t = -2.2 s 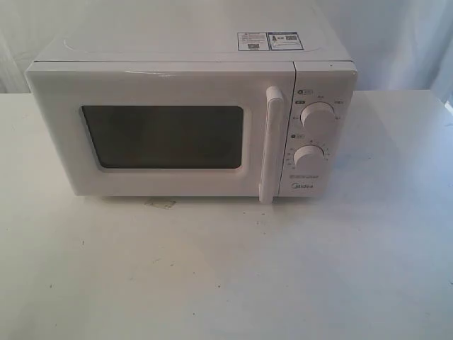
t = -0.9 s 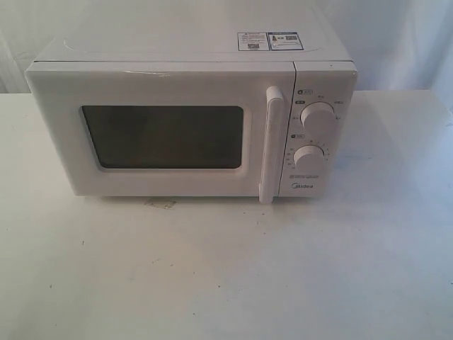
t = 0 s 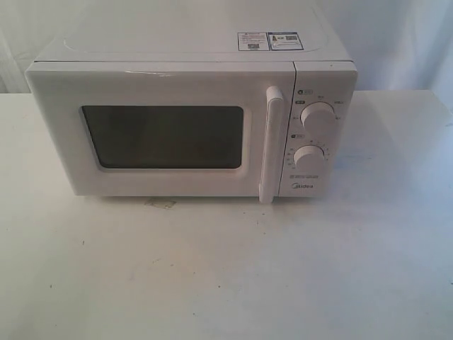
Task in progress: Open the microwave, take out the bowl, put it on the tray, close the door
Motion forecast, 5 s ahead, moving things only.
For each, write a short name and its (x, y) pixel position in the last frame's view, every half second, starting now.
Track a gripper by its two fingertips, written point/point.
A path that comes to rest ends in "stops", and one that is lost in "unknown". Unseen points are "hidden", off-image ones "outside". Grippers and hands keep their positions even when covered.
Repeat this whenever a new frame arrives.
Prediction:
white microwave door: (167, 132) (167, 132) (167, 132) (167, 132) (167, 132) (167, 132) (167, 132) (167, 132) (165, 131) (163, 131) (161, 139)
robot's right gripper: outside outside (305, 213)/(305, 213) (302, 168)/(302, 168) (302, 131)/(302, 131) (297, 142)/(301, 134) (292, 117)/(311, 99) (264, 137)/(282, 119) (261, 138)/(280, 122) (239, 139)/(258, 121) (241, 140)/(260, 123)

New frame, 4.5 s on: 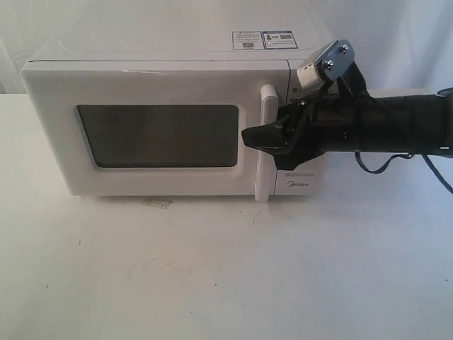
white microwave door: (163, 131) (161, 139) (159, 147) (159, 148) (155, 156) (138, 186) (116, 200) (81, 206) (45, 209) stops
robot's right gripper: (239, 139)/(258, 121) (241, 140)/(260, 123) (239, 177)/(240, 168) (245, 173)/(248, 166) (260, 223)/(267, 202) (292, 247)/(303, 229) (223, 186)/(223, 186) (127, 245)/(127, 245) (158, 168)/(158, 168) (213, 179)/(213, 179) (180, 148)/(180, 148)

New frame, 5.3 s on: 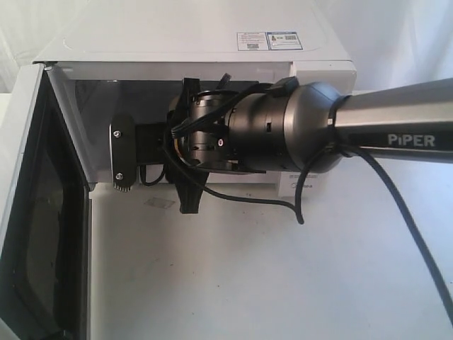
robot's right gripper: (178, 165)/(178, 133) (186, 173)/(188, 138) (194, 161)/(196, 128) (189, 153)/(193, 120) (201, 156)/(205, 124) (198, 148)/(203, 116) (188, 148)/(194, 116) (184, 150)/(190, 118) (183, 153)/(189, 122) (180, 147)/(186, 116) (185, 149)/(190, 122)

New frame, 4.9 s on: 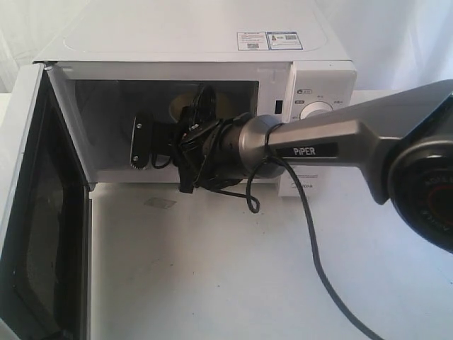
cream bowl: (203, 116) (203, 116) (203, 116) hidden hidden hidden hidden (388, 273) (388, 263) (390, 269) (384, 275)
robot's right gripper: (185, 149)/(191, 121) (180, 144)/(185, 116) (192, 146)/(197, 119) (203, 129)/(204, 127) (179, 140)/(180, 137) (203, 194)/(204, 192) (318, 272)/(320, 269) (351, 313)/(354, 310) (347, 283)/(349, 281) (346, 291)/(349, 289) (351, 299)/(354, 297)

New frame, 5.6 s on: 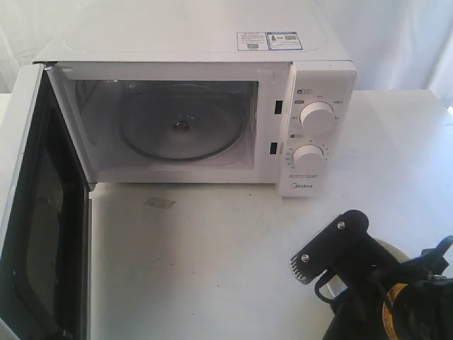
white microwave door: (45, 209) (45, 209) (45, 209) (45, 209) (45, 209) (45, 209) (45, 209) (45, 209) (45, 209) (45, 209) (158, 137)
robot's left gripper: outside outside outside outside outside outside outside outside outside outside (15, 154)/(17, 155)
robot's right gripper: (337, 306)/(352, 292) (332, 304)/(347, 291) (351, 253)/(352, 253) (384, 199)/(385, 199) (415, 157)/(415, 157) (415, 157)/(415, 157) (415, 158)/(415, 158) (415, 158)/(415, 158) (413, 162)/(414, 162) stops

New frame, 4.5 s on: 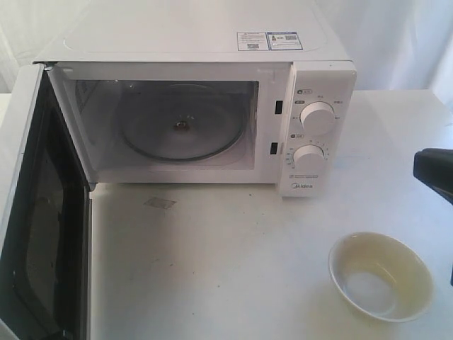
white microwave door: (45, 209) (166, 132) stops
robot's left gripper: outside (11, 161)/(13, 162) outside outside stops
robot's right gripper: (413, 162)/(413, 162) (407, 160)/(407, 160) (237, 161)/(237, 161) (230, 95)/(230, 95) (225, 86)/(225, 86) (200, 101)/(200, 101) (222, 77)/(222, 77) (235, 69)/(235, 68) (284, 25)/(284, 25) (399, 107)/(399, 107) outside

